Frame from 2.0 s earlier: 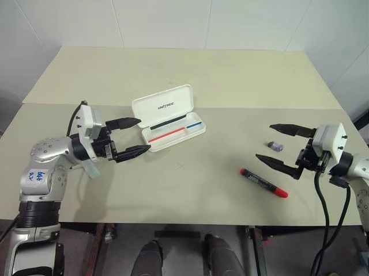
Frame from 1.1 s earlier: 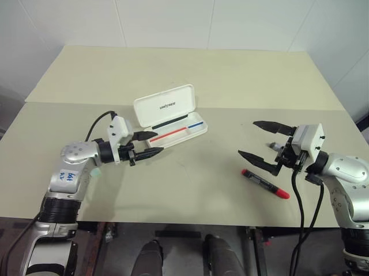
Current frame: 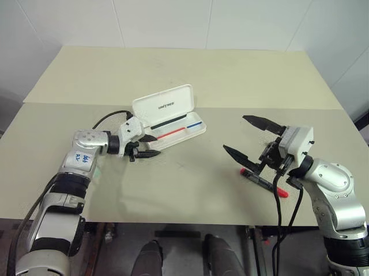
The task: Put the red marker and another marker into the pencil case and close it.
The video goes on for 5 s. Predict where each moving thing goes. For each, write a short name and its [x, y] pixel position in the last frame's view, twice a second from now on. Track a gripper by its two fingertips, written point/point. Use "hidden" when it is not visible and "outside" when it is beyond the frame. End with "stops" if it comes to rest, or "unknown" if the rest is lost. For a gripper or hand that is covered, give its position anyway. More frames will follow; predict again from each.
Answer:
white pencil case: [168, 118] [172, 117] [182, 126] [185, 136] [184, 141] stops
red and black marker: [264, 183] [264, 183] [265, 184] [264, 183] [264, 183] [264, 183] [263, 183] [263, 182] [251, 175] [230, 163] [210, 151]
left gripper: [157, 139]/[161, 152] [159, 147]/[160, 150] [165, 151]/[167, 154] [166, 160]/[167, 162] [164, 173]/[165, 176] [168, 158]/[166, 175] [153, 135]/[155, 161] [152, 140]/[151, 170] [149, 142]/[147, 172] [143, 142]/[144, 171] [138, 142]/[140, 170]
right gripper: [243, 117]/[223, 145] [244, 109]/[223, 139] [243, 106]/[221, 137] [241, 107]/[221, 139] [242, 111]/[223, 141] [242, 113]/[223, 143] [263, 145]/[247, 169] [272, 166]/[259, 188] [260, 168]/[252, 186] [239, 158]/[234, 172] [217, 149]/[216, 157]

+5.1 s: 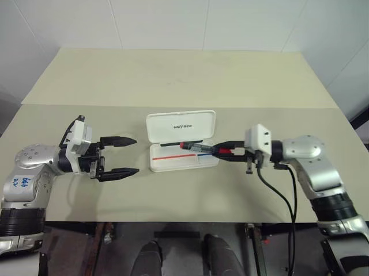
red and black marker: [206, 149] [186, 147] [180, 149] [181, 150] [184, 150] [185, 149] stops
pale blue highlighter with green cap: hidden hidden hidden hidden [81, 165] [84, 163] [84, 163] [84, 163] [119, 152] [155, 141] [183, 135]
left gripper: [137, 142]/[140, 170] [136, 143]/[141, 170] [138, 142]/[144, 171] [138, 142]/[145, 170] [117, 142]/[133, 160] [77, 149]/[108, 150] [70, 167]/[101, 163] [80, 170]/[100, 164] [111, 157]/[125, 158] [143, 144]/[150, 153] [168, 136]/[170, 150]
right gripper: [213, 147]/[212, 154] [193, 143]/[193, 151] [185, 142]/[187, 153] [184, 130]/[186, 156] [199, 120]/[200, 151] [231, 117]/[225, 147] [231, 112]/[225, 143] [232, 110]/[225, 143] [241, 115]/[233, 146] [251, 119]/[241, 150] [260, 122]/[248, 153]

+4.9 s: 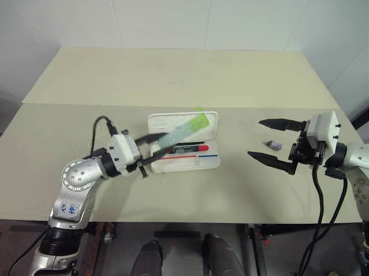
pale blue highlighter with green cap: [183, 132] [183, 150] [181, 159] [179, 161] [178, 162] [178, 162] [176, 163] stops
small purple-gray eraser: [275, 146] [275, 146] [275, 146] [276, 146] [276, 146] [275, 146] [273, 145] [260, 142] [240, 138] [214, 146] [204, 160]
left gripper: [168, 133]/[170, 148] [169, 146]/[172, 159] [170, 154]/[171, 166] [169, 156]/[170, 168] [171, 149]/[171, 168] [176, 134]/[176, 162] [180, 111]/[179, 144] [174, 111]/[174, 144] [165, 122]/[165, 153] [155, 140]/[155, 169] [154, 151]/[154, 179]
right gripper: [258, 122]/[247, 152] [266, 123]/[252, 153] [268, 123]/[251, 153] [268, 121]/[250, 152] [268, 123]/[252, 151] [269, 128]/[255, 151] [276, 131]/[264, 150] [266, 134]/[257, 148] [243, 134]/[239, 143] [215, 143]/[214, 151] [207, 156]/[205, 164]

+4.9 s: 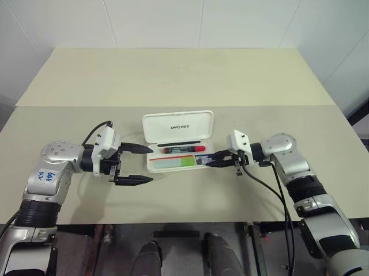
white pencil case: [179, 141] [179, 141] [180, 141] [180, 141] [180, 141] [181, 141] [186, 141] [186, 147] [187, 153] stops
left gripper: [154, 151]/[153, 179] [154, 150]/[155, 178] [150, 149]/[152, 169] [147, 147]/[148, 160] [145, 149]/[146, 151] [114, 89]/[116, 91] [134, 106]/[135, 108] [161, 116]/[163, 118] [167, 144]/[168, 146] [171, 156]/[171, 159] [178, 160]/[179, 163]
right gripper: [208, 156]/[205, 164] [205, 153]/[204, 160] [224, 144]/[220, 159] [243, 135]/[236, 157] [258, 126]/[249, 155] [257, 126]/[247, 155] [243, 120]/[235, 153] [239, 124]/[232, 156] [239, 124]/[231, 156] [239, 123]/[229, 155] [238, 122]/[228, 153]

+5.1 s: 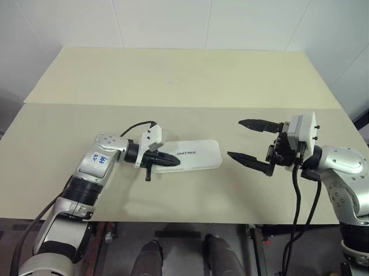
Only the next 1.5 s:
left gripper: [180, 161]/[180, 163] [168, 138]/[168, 140] [143, 131]/[150, 146] [145, 122]/[156, 145]
right gripper: [238, 122]/[227, 152] [239, 124]/[228, 154] [253, 127]/[239, 152] [269, 124]/[253, 150]

